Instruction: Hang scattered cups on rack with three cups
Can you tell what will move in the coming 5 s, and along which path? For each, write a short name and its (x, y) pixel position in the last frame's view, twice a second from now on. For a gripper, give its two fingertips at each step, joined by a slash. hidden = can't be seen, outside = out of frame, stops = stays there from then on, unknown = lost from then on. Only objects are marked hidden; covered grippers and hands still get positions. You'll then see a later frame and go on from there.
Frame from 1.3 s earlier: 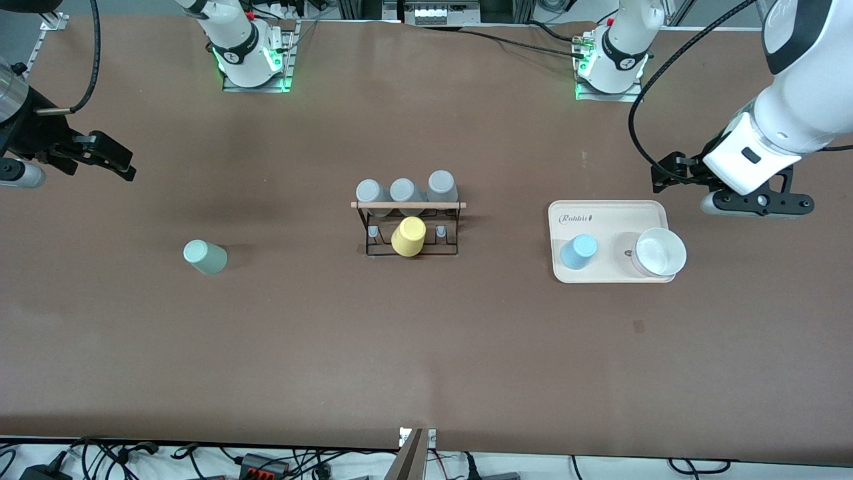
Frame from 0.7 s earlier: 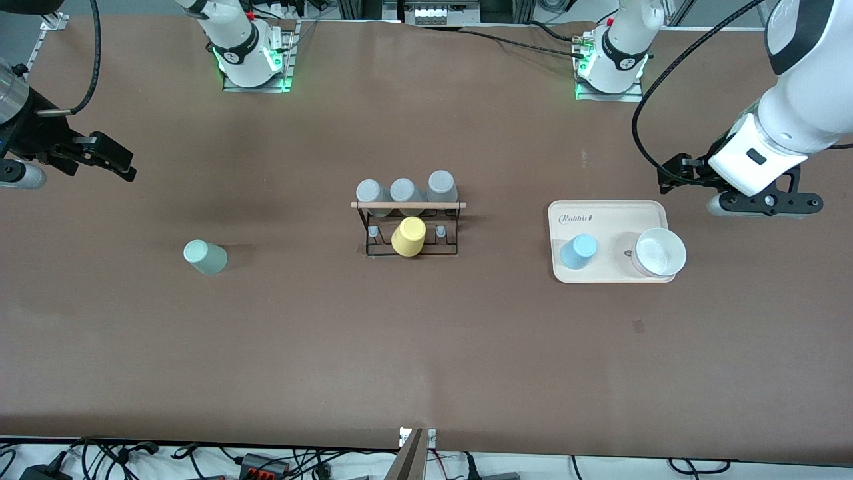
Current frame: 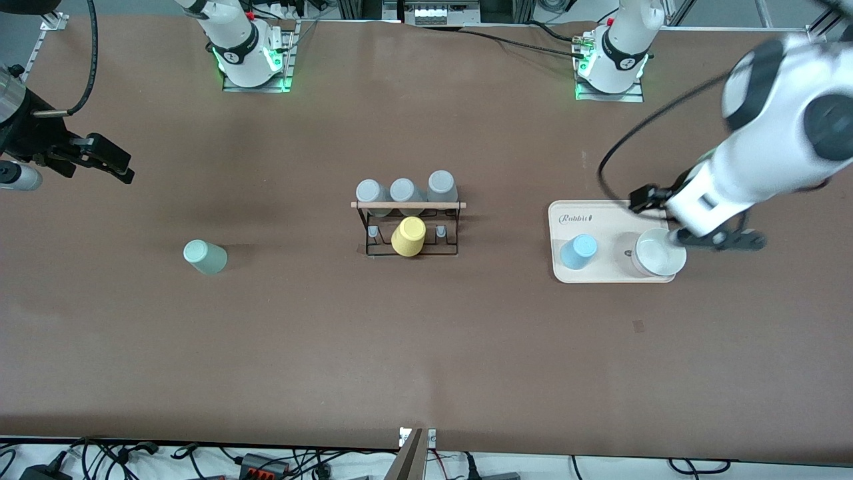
pale green cup: (205, 257) (205, 257) (205, 257) (205, 257) (205, 257) (207, 261) (227, 261) (247, 259) (254, 256) (265, 253) (285, 249)
light blue cup: (578, 251) (578, 251) (578, 251) (578, 251) (573, 253) hidden hidden hidden hidden hidden (441, 240)
robot's left gripper: (635, 210)/(684, 212) (573, 241)/(613, 246) (565, 244)/(602, 248) (566, 243)/(597, 247) (566, 244)/(591, 248) (502, 220)/(532, 222) (440, 212)/(469, 209) (432, 213)/(461, 211) (429, 214)/(457, 212) (429, 219)/(465, 219) (523, 256)/(569, 248)
robot's right gripper: (73, 174)/(127, 180) (119, 202)/(168, 207) (161, 247)/(203, 250) (172, 254)/(210, 256) (177, 252)/(209, 253) (183, 254)/(207, 255) (201, 256)/(228, 256) (219, 251)/(247, 252) (222, 250)/(250, 251) (233, 248)/(261, 248) (253, 240)/(282, 241)

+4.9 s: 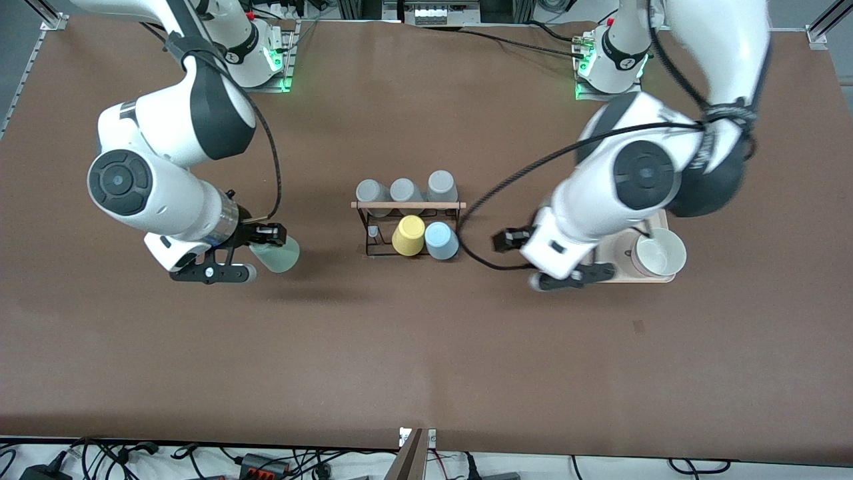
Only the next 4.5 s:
pale green cup: (275, 251) (350, 241) (377, 238) stops
robot's left gripper: (505, 249)/(550, 242) (636, 238)/(683, 222) (650, 220)/(699, 208) (664, 202)/(715, 194) (664, 198)/(716, 191) (664, 197)/(717, 190) (661, 197)/(714, 190) (674, 196)/(728, 195) (673, 190)/(727, 189) (675, 184)/(729, 183)
robot's right gripper: (247, 242)/(276, 243) (325, 227)/(353, 230) (354, 227)/(382, 230) (357, 223)/(383, 226) (358, 226)/(384, 229) (323, 242)/(365, 248) (174, 259)/(221, 267) (98, 219)/(150, 227) (105, 190)/(156, 197) (93, 187)/(145, 194)

